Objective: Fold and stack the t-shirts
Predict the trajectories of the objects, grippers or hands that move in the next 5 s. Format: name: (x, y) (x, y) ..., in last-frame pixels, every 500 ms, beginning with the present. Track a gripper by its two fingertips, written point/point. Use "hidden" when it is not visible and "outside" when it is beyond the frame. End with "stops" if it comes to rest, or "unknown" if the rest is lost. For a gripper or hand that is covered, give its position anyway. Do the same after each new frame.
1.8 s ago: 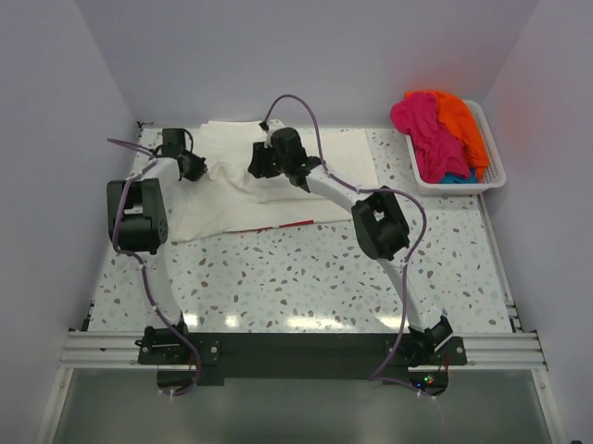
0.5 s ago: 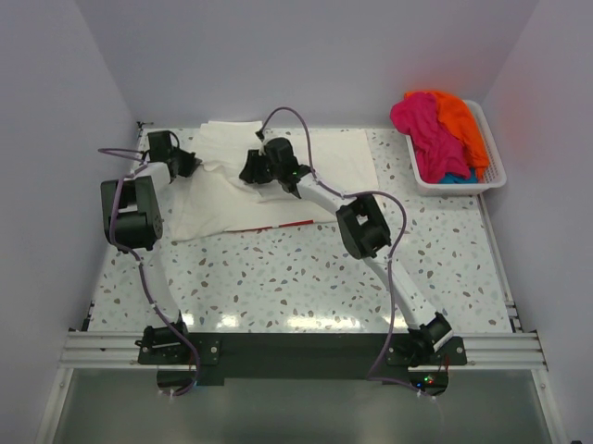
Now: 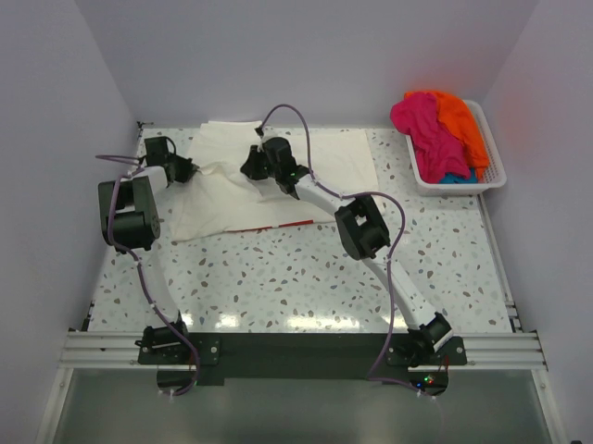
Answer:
robot's left gripper: (197, 167)/(197, 167) (194, 170)/(198, 158) (180, 177)/(189, 155) (183, 250)/(195, 229) (180, 253)/(192, 231) (182, 249)/(193, 229) (183, 248)/(195, 228) (182, 248)/(194, 228) (182, 249)/(194, 229) (182, 249)/(195, 227) (175, 252)/(186, 229)
robot's right gripper: (242, 169)/(243, 169) (248, 164)/(253, 163) (255, 159)/(277, 156) (335, 188)/(358, 193) (372, 219)/(383, 225) (345, 191)/(351, 193) (343, 194)/(345, 194) (342, 197)/(342, 197) (338, 189)/(338, 189) (333, 181)/(339, 182) (353, 176)/(369, 181)

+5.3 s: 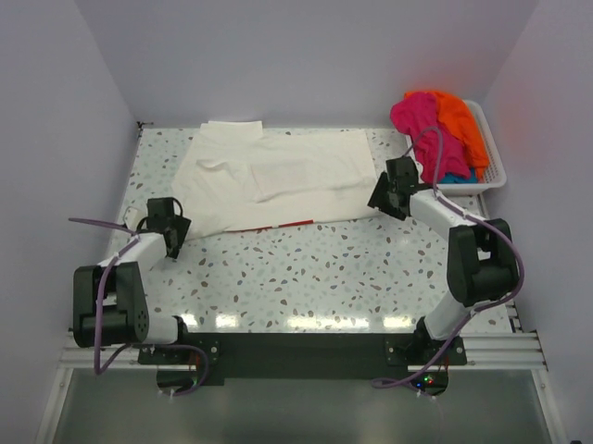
white t-shirt: (273, 180) (273, 180) (275, 191) (277, 209) stops
robot's left gripper: (176, 246)/(184, 227) (180, 235)/(181, 231) (172, 239)/(172, 238) (162, 258)/(166, 244) (163, 185)/(179, 165) (203, 138)/(226, 133) (214, 142)/(233, 139) (230, 139)/(238, 139) (231, 136)/(232, 136) (232, 127)/(232, 127) (230, 120)/(230, 120)
robot's right gripper: (372, 205)/(390, 213) (372, 210)/(381, 215) (380, 224)/(380, 224) (385, 249)/(392, 254) (367, 193)/(387, 201) (356, 167)/(375, 171) (357, 165)/(376, 168) (360, 166)/(379, 168) (371, 175)/(389, 177) (375, 170)/(388, 171) (382, 172)/(382, 172)

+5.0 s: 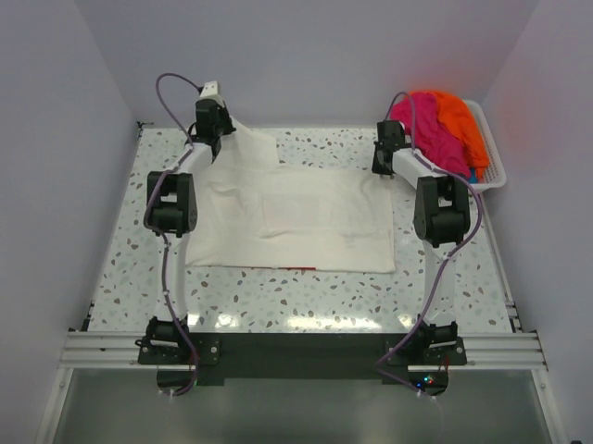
white t-shirt: (277, 212) (278, 213) (280, 222) (282, 229) (284, 232) (284, 233) (284, 233) (284, 233) (282, 232) (275, 228) (274, 229)
robot's left gripper: (230, 119)/(230, 119) (224, 119)/(224, 119) (211, 144)/(211, 144) (199, 171)/(199, 171) (189, 194)/(189, 194) (185, 228)/(190, 222) (196, 216)/(200, 211) (210, 221)/(213, 218) (208, 222)/(210, 219) (206, 196)/(210, 192) (218, 140)/(226, 135)
robot's right gripper: (382, 172)/(382, 172) (390, 171)/(390, 171) (394, 193)/(394, 193) (396, 201)/(396, 201) (396, 212)/(396, 212) (390, 223)/(401, 229) (374, 207)/(385, 211) (374, 236)/(379, 238) (374, 241)/(378, 242) (358, 254)/(362, 255) (357, 246)/(363, 247)

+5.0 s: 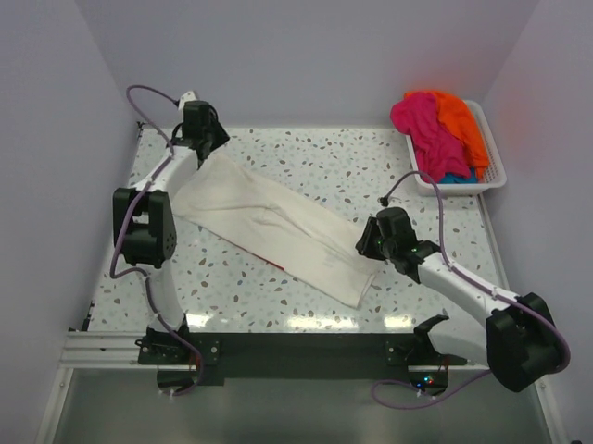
white t-shirt: (274, 229) (274, 229) (274, 229) (274, 229) (275, 229) (277, 230) (278, 230) (277, 231) (274, 231) (256, 229) (253, 224)
robot's left gripper: (218, 140)/(226, 135) (239, 175)/(249, 173) (236, 178)/(246, 176) (241, 181)/(242, 181) (237, 180)/(237, 180) (227, 211)/(228, 210) (216, 220)/(217, 219) (213, 210)/(219, 205) (212, 204)/(216, 200) (234, 144)/(248, 136) (222, 137)/(241, 127)
robot's right gripper: (357, 246)/(363, 247) (353, 247)/(359, 248) (351, 246)/(357, 247) (351, 246)/(357, 247) (351, 245)/(357, 246) (351, 245)/(357, 246) (351, 245)/(357, 246) (354, 242)/(363, 243) (346, 253)/(356, 253) (276, 285)/(288, 282) (271, 253)/(289, 249)

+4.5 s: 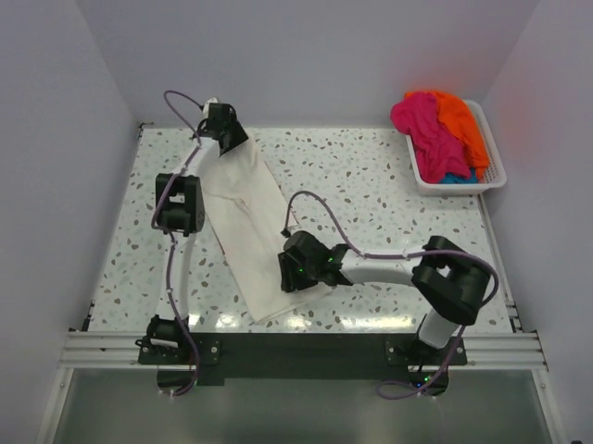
white t-shirt: (257, 229) (253, 225) (251, 222) (251, 222) (251, 222) (254, 221) (264, 219) (269, 219) stops
robot's left gripper: (231, 147)/(244, 139) (226, 138)/(245, 128) (221, 267)/(232, 261) (211, 290)/(226, 281) (218, 147)/(241, 134) (225, 159)/(244, 153) (248, 155)/(268, 151) (279, 151)/(301, 148) (225, 173)/(248, 164) (198, 249)/(217, 238) (213, 263)/(233, 254)
robot's right gripper: (283, 286)/(294, 283) (268, 254)/(287, 250) (307, 287)/(324, 283) (302, 293)/(318, 289) (303, 270)/(321, 267) (307, 262)/(325, 258) (314, 257)/(333, 253) (319, 260)/(339, 257) (300, 268)/(319, 266) (291, 264)/(305, 263) (315, 252)/(316, 252)

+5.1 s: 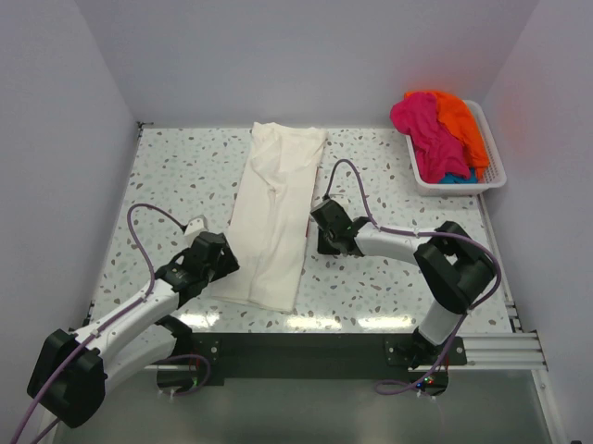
white t-shirt: (271, 219) (271, 219) (272, 218) (280, 214) (289, 210) (289, 210) (289, 210) (289, 210) (290, 212) (291, 214) (291, 208)
robot's left gripper: (215, 267)/(235, 259) (208, 273)/(229, 263) (209, 276)/(229, 264) (220, 273)/(241, 264) (235, 274)/(255, 269) (240, 277)/(258, 273) (252, 287)/(265, 285) (255, 293)/(262, 290) (259, 296)/(259, 296) (261, 308)/(261, 308) (260, 255)/(260, 255)
robot's right gripper: (321, 248)/(323, 249) (311, 258)/(324, 258) (299, 256)/(304, 256) (322, 244)/(322, 244) (330, 253)/(344, 254) (321, 282)/(334, 282) (324, 288)/(337, 289) (327, 291)/(338, 292) (335, 296)/(335, 296) (347, 305)/(347, 305) (330, 245)/(330, 245)

